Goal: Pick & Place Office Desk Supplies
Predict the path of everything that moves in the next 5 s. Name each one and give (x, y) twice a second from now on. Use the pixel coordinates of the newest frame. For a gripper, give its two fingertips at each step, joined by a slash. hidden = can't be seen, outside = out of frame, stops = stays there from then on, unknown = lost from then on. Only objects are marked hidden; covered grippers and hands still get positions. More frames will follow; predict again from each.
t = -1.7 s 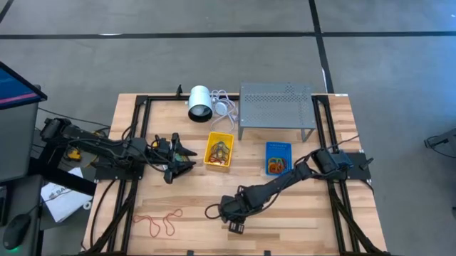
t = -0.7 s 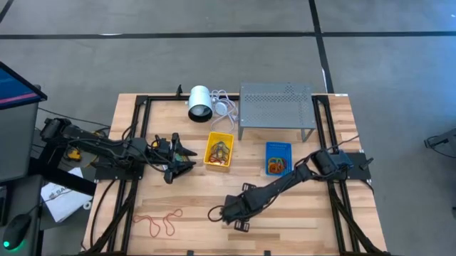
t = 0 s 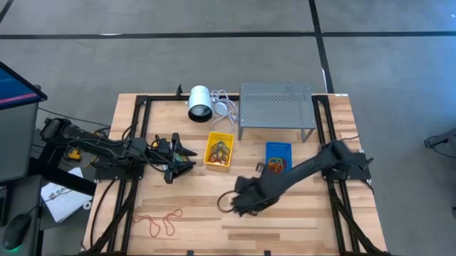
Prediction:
robot's left gripper: (197, 155)/(196, 163) (197, 155)/(196, 163) (197, 154)/(196, 162) (197, 153)/(197, 161) (198, 151)/(198, 159) (198, 151)/(198, 159) (198, 151)/(198, 159) (198, 152)/(198, 159) (193, 183)/(190, 190) (177, 210)/(176, 217) (174, 211)/(175, 217)
robot's right gripper: (251, 186)/(251, 186) (268, 167)/(268, 167) (281, 158)/(281, 158) (283, 154)/(283, 154) (283, 155)/(283, 155) (283, 156)/(283, 156) (281, 157)/(284, 154) (276, 158)/(283, 152) (275, 157)/(280, 152) (264, 160)/(267, 155) (264, 166)/(267, 161)

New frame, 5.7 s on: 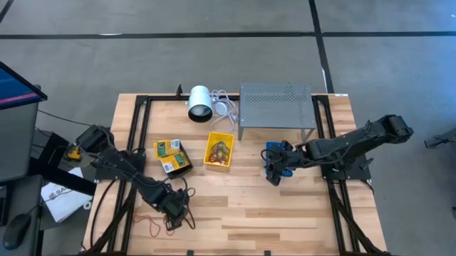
red rubber band: (172, 221) (172, 221) (172, 221) (172, 220) hidden hidden (200, 171) (212, 148) (217, 147) (222, 151) (222, 152)
robot's left gripper: (173, 209)/(175, 216) (171, 210)/(172, 217) (171, 210)/(171, 213) (173, 210)/(173, 210) (179, 205)/(179, 205) (189, 180)/(189, 180) (201, 156)/(201, 156) (210, 137)/(210, 137) (213, 135)/(213, 135) (217, 141)/(217, 141) (217, 141)/(217, 141)
robot's right gripper: (264, 167)/(267, 161) (263, 167)/(266, 161) (263, 167)/(266, 161) (263, 167)/(266, 161) (263, 167)/(266, 161) (262, 167)/(265, 161) (262, 163)/(265, 157) (260, 157)/(263, 151) stops

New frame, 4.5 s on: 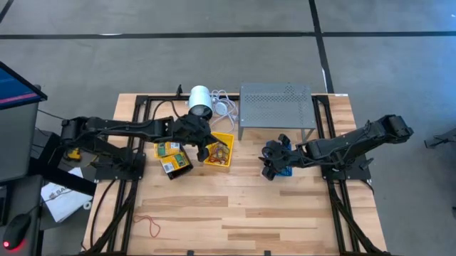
robot's left gripper: (217, 141)/(217, 141) (217, 141)/(217, 141) (214, 144)/(214, 147) (217, 147)/(218, 153) (215, 146)/(216, 153) (175, 182)/(175, 187) (152, 214)/(151, 219) (144, 220)/(142, 225) (148, 217)/(144, 228) (149, 211)/(145, 223) (149, 211)/(146, 221)
robot's right gripper: (259, 158)/(262, 152) (259, 158)/(262, 152) (259, 159)/(262, 153) (259, 163)/(262, 157) (258, 163)/(261, 157) (253, 164)/(255, 159) (251, 167)/(253, 161) (249, 167)/(252, 162) (252, 177)/(254, 171) stops

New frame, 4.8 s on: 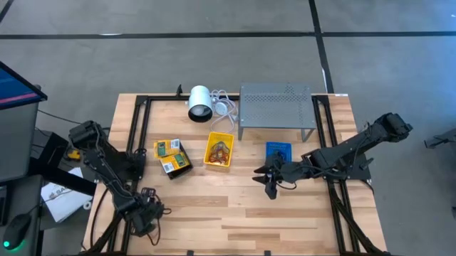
red rubber band: hidden hidden (148, 224) (154, 222) (162, 220) (179, 192) (199, 166) (207, 156) (217, 151) stops
robot's left gripper: (149, 211)/(145, 223) (148, 211)/(146, 219) (149, 214)/(149, 216) (149, 218)/(149, 218) (157, 215)/(157, 215) (178, 185)/(178, 185) (194, 160)/(194, 160) (203, 144)/(203, 144) (211, 147)/(211, 147) (218, 147)/(218, 147) (214, 145)/(214, 145)
robot's right gripper: (253, 179)/(254, 172) (253, 179)/(254, 172) (253, 179)/(254, 172) (253, 179)/(254, 172) (253, 179)/(254, 172) (257, 174)/(258, 167) (279, 153)/(279, 147) (280, 150)/(280, 144) (272, 150)/(273, 144) stops

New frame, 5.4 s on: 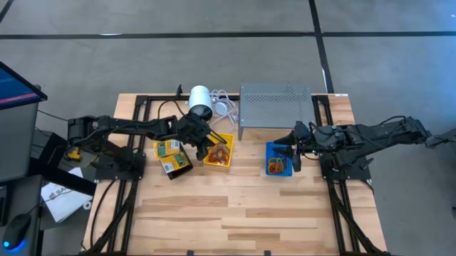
robot's left gripper: (214, 145)/(214, 145) (215, 144)/(215, 144) (215, 145)/(216, 148) (224, 139)/(224, 147) (208, 138)/(206, 144) (204, 143)/(202, 149) stops
robot's right gripper: (273, 149)/(274, 143) (273, 149)/(274, 143) (273, 149)/(274, 143) (273, 150)/(274, 143) (280, 156)/(281, 151) (276, 170)/(278, 165) (276, 176)/(279, 167) (279, 179)/(281, 170) (277, 179)/(277, 170) (274, 182)/(274, 173) (272, 181)/(273, 174)

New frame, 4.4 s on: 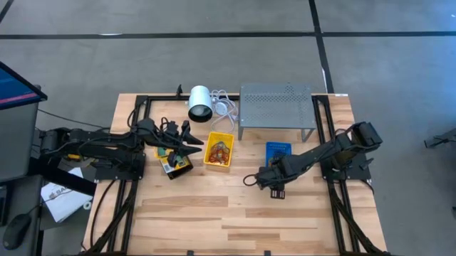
blue plastic basket: (279, 159) (279, 160) (279, 162) (276, 164) (277, 164) (281, 155) (288, 135) (293, 115) (296, 107) (299, 105) (303, 105)
robot's right gripper: (274, 181)/(275, 172) (272, 182)/(273, 174) (274, 177)/(274, 177) (269, 183)/(269, 183) (270, 186)/(270, 186) (271, 179)/(271, 179) (277, 155)/(277, 155) (284, 132)/(284, 132) (286, 121)/(286, 121) (290, 117)/(290, 117) (294, 119)/(294, 119)

